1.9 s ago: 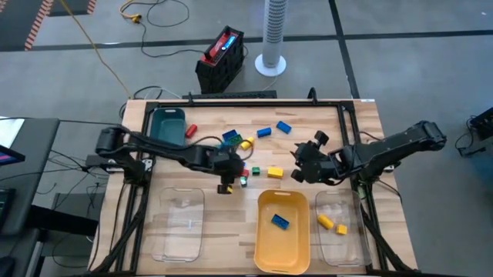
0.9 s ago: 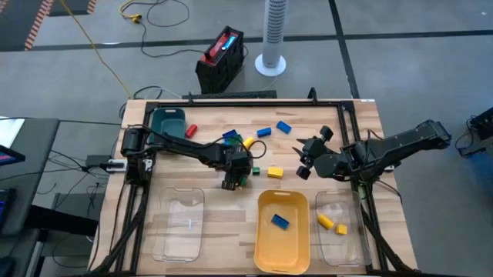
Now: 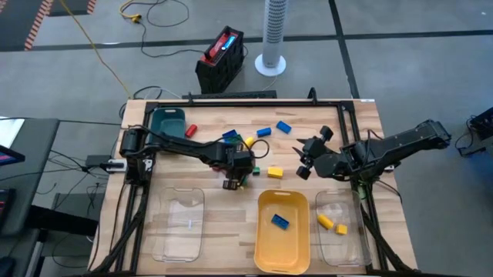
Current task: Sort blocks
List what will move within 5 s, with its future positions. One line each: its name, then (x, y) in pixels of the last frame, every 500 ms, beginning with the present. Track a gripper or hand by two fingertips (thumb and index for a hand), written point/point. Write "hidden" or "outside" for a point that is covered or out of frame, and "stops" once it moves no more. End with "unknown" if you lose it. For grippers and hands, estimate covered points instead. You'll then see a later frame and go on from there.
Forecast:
red cylinder block: (191, 131) (191, 131) (191, 131) (191, 131) (191, 131) (191, 131) (191, 131) (192, 131) (197, 134) hidden (200, 138)
robot's left gripper: (241, 166)/(240, 172) (229, 163)/(228, 169) (207, 163)/(207, 170) (174, 133)/(178, 138) (167, 126)/(171, 129) (165, 134)/(170, 137) (165, 135)/(171, 138) (165, 134)/(172, 139) (180, 123)/(187, 129) (194, 134)/(199, 141) (201, 131)/(206, 137)

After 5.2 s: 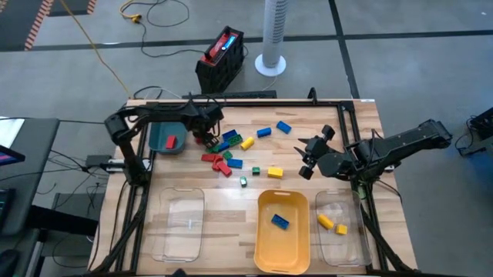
red cylinder block: (200, 138) hidden hidden (172, 136) (167, 140) stops
robot's left gripper: (201, 133)/(207, 139) (204, 136)/(207, 140) (188, 128)/(191, 133) (167, 134)/(171, 137) (166, 136)/(173, 140) (178, 125)/(186, 133) (206, 132)/(211, 141) (224, 137)/(228, 148) (225, 141)/(227, 149) (226, 144)/(226, 147) (225, 141)/(226, 144)

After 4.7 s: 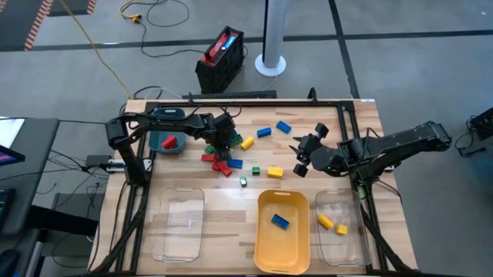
small blue brick: hidden hidden hidden hidden hidden hidden hidden hidden hidden (276, 211) (282, 221)
hand on the left: outside outside outside outside outside outside outside outside outside (23, 45)/(14, 47) (78, 95)/(69, 98)
robot's left gripper: (225, 144)/(226, 146) (225, 141)/(226, 145) (225, 140)/(227, 147) (225, 146)/(227, 152) (226, 148)/(227, 151) (232, 145)/(233, 148) (241, 151)/(241, 155) (255, 174)/(254, 178) (270, 192)/(269, 197) (278, 212)/(277, 216) (277, 219)/(275, 223)
robot's right gripper: (290, 146)/(293, 139) (289, 146)/(293, 139) (289, 146)/(293, 139) (289, 145)/(293, 138) (289, 145)/(293, 138) (289, 145)/(293, 138) (292, 146)/(296, 139) (305, 141)/(310, 135) stops

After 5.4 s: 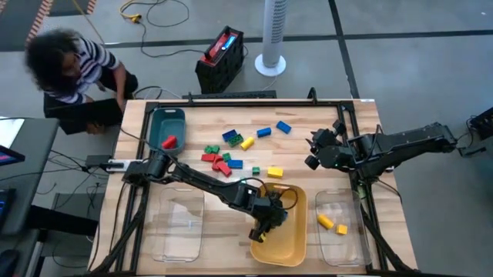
small blue brick: (281, 216) (276, 218) (272, 219) stops
small green brick: (243, 182) (243, 182) (243, 182) (243, 182) (243, 182) hidden hidden hidden (218, 189) hidden hidden
hand on the left: (96, 122)/(88, 125) (102, 119)/(94, 122) (108, 117)/(101, 120) (107, 108)/(100, 111) (106, 99)/(97, 101) stops
hand on the right: (120, 107)/(124, 112) (125, 104)/(129, 108) (129, 102)/(134, 105) stops
robot's left gripper: (278, 219)/(275, 228) (277, 198)/(275, 207) (243, 174)/(242, 182) (236, 176)/(237, 184) (239, 172)/(241, 184) (243, 178)/(246, 192) (245, 175)/(247, 185) (237, 173)/(238, 180) (227, 177)/(228, 184) (182, 214)/(181, 222) (181, 215)/(181, 222)
robot's right gripper: (306, 139)/(311, 133) (306, 141)/(310, 135) (304, 140)/(309, 134) (304, 140)/(308, 134) (304, 141)/(308, 134) (304, 141)/(308, 134) (304, 141)/(308, 134) (304, 141)/(308, 135) (303, 142)/(307, 136) (299, 146)/(304, 140) (298, 149)/(302, 143)

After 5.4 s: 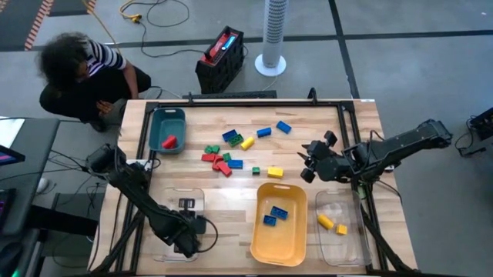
hand on the left: (104, 101)/(96, 102) (104, 101)/(96, 102) (104, 101)/(96, 102) (103, 100)/(95, 102) (102, 100)/(95, 101) (102, 100)/(94, 101) (102, 99)/(94, 101) (98, 99)/(90, 101) (92, 100)/(84, 100) (87, 98)/(79, 98) (83, 94)/(74, 94)
hand on the right: (132, 101)/(138, 103) (132, 101)/(138, 103) (132, 101)/(138, 103) (132, 101)/(138, 103) (132, 101)/(138, 103) (132, 101)/(138, 103) (132, 101)/(138, 103) (137, 101)/(143, 103) (145, 101)/(152, 102) (148, 101)/(156, 102) (149, 101)/(156, 102)
robot's left gripper: (193, 221)/(192, 228) (196, 218)/(196, 229) (196, 204)/(194, 215) (231, 178)/(229, 189) (233, 170)/(230, 179) (230, 168)/(227, 177) (226, 168)/(222, 176) (221, 168)/(215, 175) (222, 167)/(216, 173) (221, 167)/(217, 171) (211, 154)/(208, 160)

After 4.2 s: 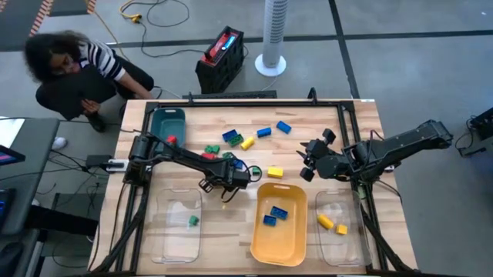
long red block: hidden hidden (215, 165) hidden hidden (176, 140) stops
red arch block: hidden hidden hidden (213, 162) (213, 162) (213, 162) hidden hidden hidden (214, 163) (202, 145)
hand on the left: (90, 100)/(82, 100) (85, 96)/(77, 96) (82, 93)/(73, 93) (83, 93)/(75, 93) (85, 91)/(77, 92) (95, 91)/(87, 92) (100, 91)/(92, 91) (101, 91)/(93, 91) (99, 90)/(91, 90) (88, 88)/(80, 89) (87, 91)/(78, 91)
hand on the right: (148, 101)/(156, 102) (149, 101)/(156, 102) (149, 101)/(156, 102) (148, 101)/(155, 102) (148, 101)/(155, 102) (151, 100)/(158, 102) (152, 100)/(159, 102) (153, 100)/(160, 102) (154, 100)/(162, 101) (152, 101)/(161, 100) (124, 111)/(132, 114)
robot's left gripper: (222, 167)/(216, 173) (221, 165)/(218, 169) (197, 140)/(198, 146) (177, 127)/(181, 132) (173, 135)/(179, 141) (188, 130)/(193, 138) (204, 156)/(208, 165) (209, 159)/(213, 167) (213, 163)/(215, 167) (215, 164)/(215, 167) (207, 143)/(209, 146)

